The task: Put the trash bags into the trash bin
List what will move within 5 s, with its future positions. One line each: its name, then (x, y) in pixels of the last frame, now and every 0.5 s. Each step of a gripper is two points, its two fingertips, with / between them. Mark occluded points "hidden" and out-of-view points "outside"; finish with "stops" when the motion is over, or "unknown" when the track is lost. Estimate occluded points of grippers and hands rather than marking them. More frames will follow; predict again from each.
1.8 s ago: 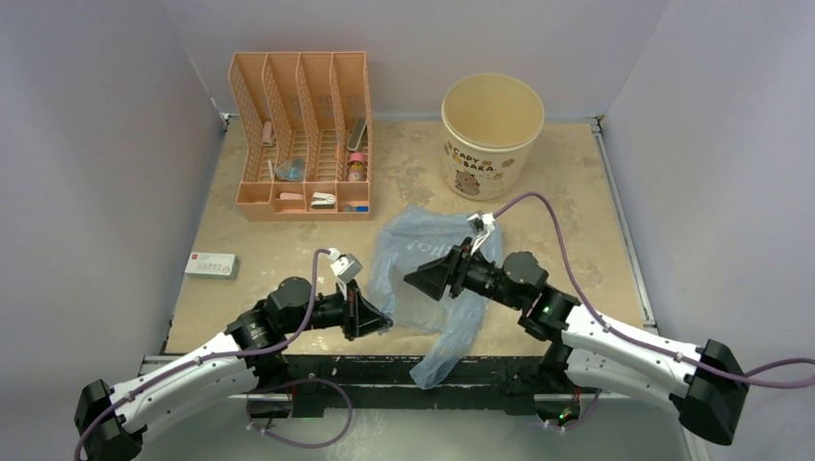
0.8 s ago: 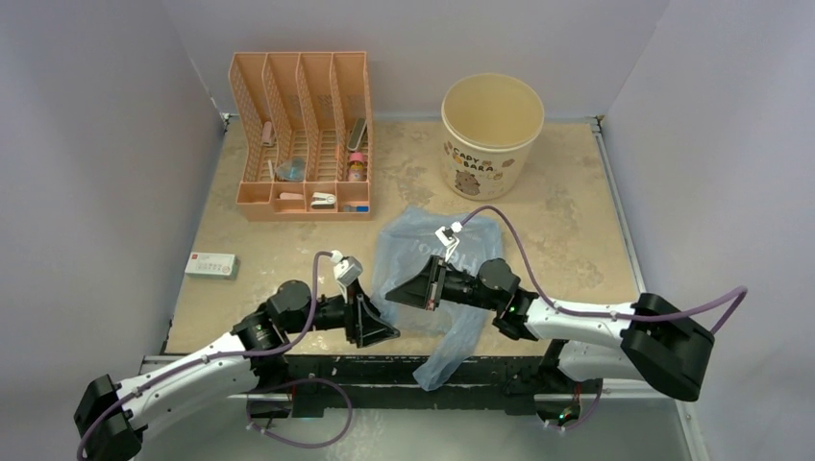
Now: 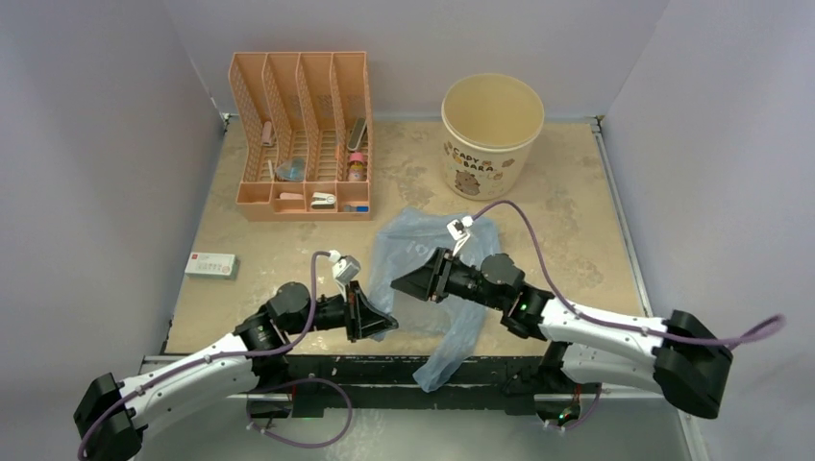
blue plastic trash bag: (436, 278) (435, 278) (434, 278) (433, 275) (420, 269) (415, 267) (415, 268) (415, 270) (414, 272) (398, 260) (388, 244)
robot's left gripper: (397, 321)/(398, 322) (391, 329)/(391, 330) (387, 334)/(388, 334) (384, 335)/(385, 336) (384, 334)/(385, 334) (385, 333)/(386, 333) (385, 332)/(386, 333) (382, 333)/(383, 334) (377, 331)/(378, 331) (377, 328)/(378, 329) (384, 327)/(385, 328)
robot's right gripper: (392, 281)/(397, 280) (447, 235)/(474, 242) (436, 319)/(456, 322) (444, 324)/(463, 328) (429, 274)/(429, 274) (415, 274)/(437, 264) (401, 297)/(421, 270) (396, 297)/(415, 269) (400, 283)/(413, 268) (390, 252)/(390, 252) (402, 234)/(404, 233)

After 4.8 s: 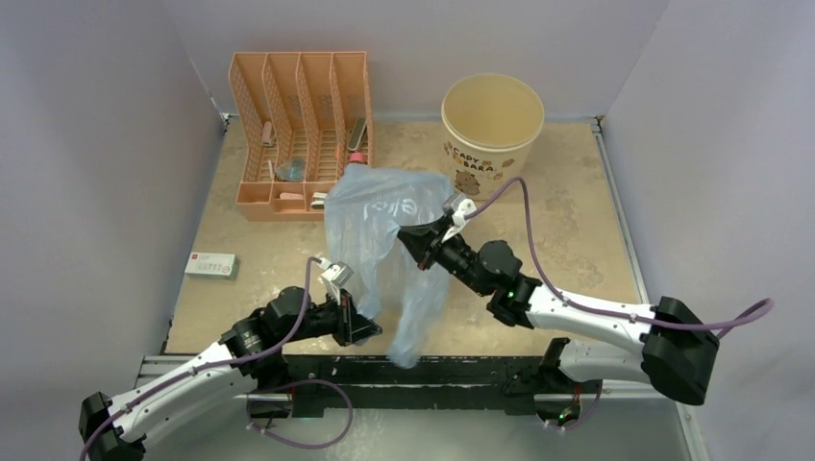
blue plastic trash bag: (387, 242) (389, 246) (391, 250) (393, 254) (391, 256) (392, 260) stops
robot's right gripper: (395, 228)/(395, 228) (400, 231)/(423, 223) (438, 289)/(461, 293) (434, 338)/(448, 337) (421, 345)/(434, 338) (411, 373)/(426, 358) (393, 375)/(409, 360) (387, 374)/(401, 361) (411, 329)/(411, 329) (404, 328)/(410, 324) (393, 340)/(408, 326)

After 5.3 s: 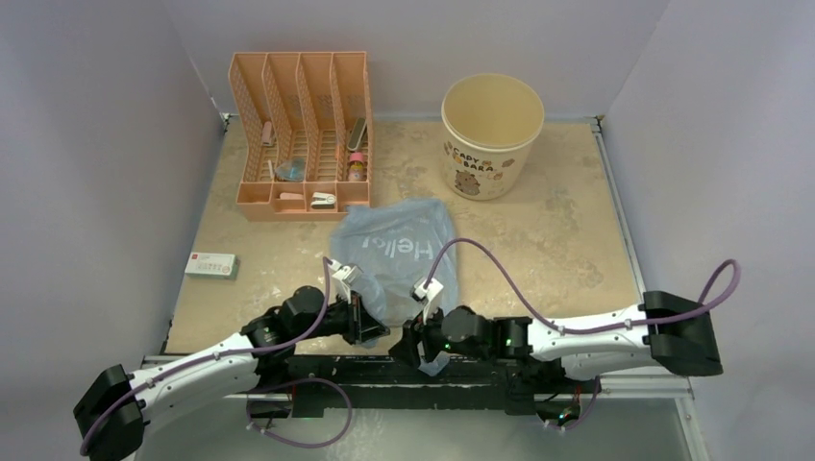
blue plastic trash bag: (397, 265) (395, 262) (395, 264) (395, 265) (395, 266) (398, 248) (425, 217) (414, 222) (404, 228) (395, 236) (386, 244)
robot's left gripper: (389, 329)/(389, 329) (384, 331)/(385, 331) (383, 332)/(383, 332) (383, 332)/(384, 333) (383, 333)/(383, 334) (386, 322)/(387, 323) (387, 203)/(387, 205) (390, 309)/(391, 310) (364, 268)/(364, 271) (395, 233)/(395, 235) (390, 302)/(391, 303)
robot's right gripper: (389, 351)/(404, 335) (389, 364)/(410, 350) (399, 374)/(418, 362) (397, 374)/(410, 364) (401, 367)/(401, 367) (434, 263)/(434, 263) (509, 170)/(509, 170) (456, 249)/(456, 249) (486, 208)/(486, 208) (477, 169)/(477, 169) (457, 249)/(457, 249)

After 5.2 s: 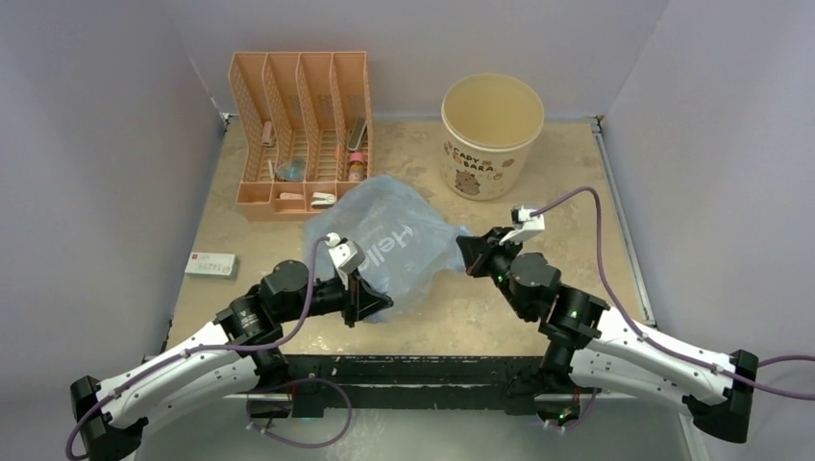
blue plastic trash bag: (383, 247) (381, 250) (379, 252) (377, 253) (378, 253) (373, 250) (388, 206) (378, 199) (368, 221) (380, 251) (369, 244)
robot's left gripper: (393, 300)/(393, 301) (394, 315)/(395, 316) (390, 315)/(391, 315) (388, 315)/(389, 316) (383, 317)/(384, 318) (383, 297)/(384, 298) (343, 220)/(343, 223) (388, 282)/(389, 283) (377, 288)/(377, 290) (364, 220)/(365, 223) (383, 329)/(383, 330)
robot's right gripper: (458, 236)/(458, 236) (417, 306)/(420, 305) (415, 323)/(423, 319) (407, 319)/(416, 314) (410, 332)/(421, 327) (419, 276)/(419, 276) (492, 154)/(492, 154) (445, 230)/(445, 230) (468, 221)/(468, 221) (488, 155)/(488, 155) (464, 262)/(464, 262)

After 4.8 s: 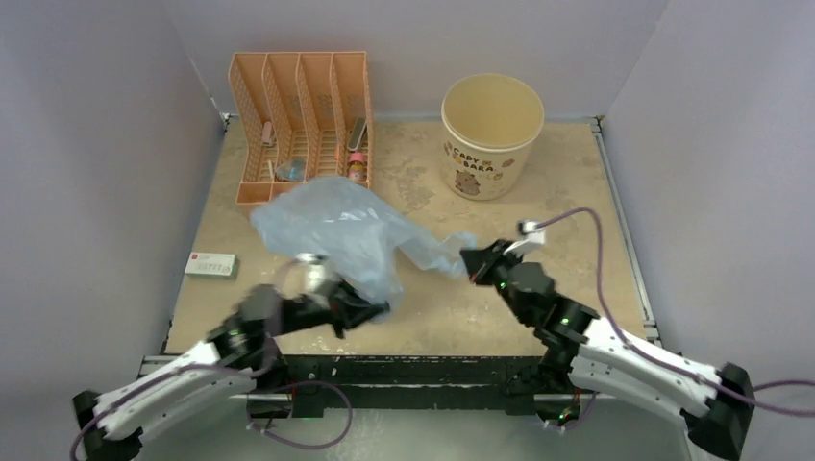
blue plastic trash bag: (349, 237) (397, 255) (374, 266) (359, 275) stops
robot's left gripper: (387, 302)/(388, 304) (399, 291)/(400, 293) (416, 313)/(416, 314) (410, 325)/(411, 326) (408, 335)/(408, 336) (408, 333)/(409, 334) (410, 329)/(411, 332) (405, 332)/(405, 333) (406, 332)/(406, 333) (409, 335)/(409, 336) (407, 323)/(409, 335)
robot's right gripper: (463, 247)/(463, 247) (458, 230)/(458, 230) (415, 280)/(416, 280) (410, 306)/(411, 301) (406, 313)/(407, 308) (400, 317)/(401, 313) (398, 311)/(398, 311) (407, 294)/(407, 294) (404, 307)/(404, 304) (393, 307)/(393, 306) (395, 299)/(395, 299)

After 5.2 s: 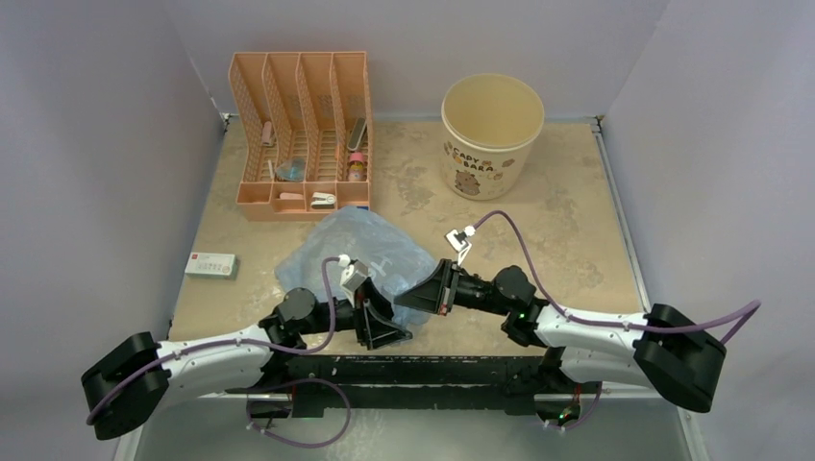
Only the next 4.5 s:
blue plastic trash bag: (357, 271) (358, 271) (357, 275) (358, 281) (364, 290) (379, 277) (434, 255) (513, 260) (543, 263) (534, 264)
robot's left gripper: (410, 317)/(412, 332) (415, 318)/(415, 319) (412, 322)/(412, 323) (410, 324)/(410, 326) (410, 326)/(410, 328) (406, 302)/(409, 327) (393, 264)/(406, 295) (397, 247)/(424, 268) (415, 158)/(444, 161) (429, 119)/(460, 117)
robot's right gripper: (394, 298)/(394, 298) (392, 302)/(392, 301) (383, 314)/(385, 310) (378, 316)/(379, 311) (385, 313)/(385, 313) (405, 266)/(405, 266) (494, 202)/(494, 202) (524, 213)/(524, 213) (474, 236)/(474, 236) (454, 251)/(454, 251)

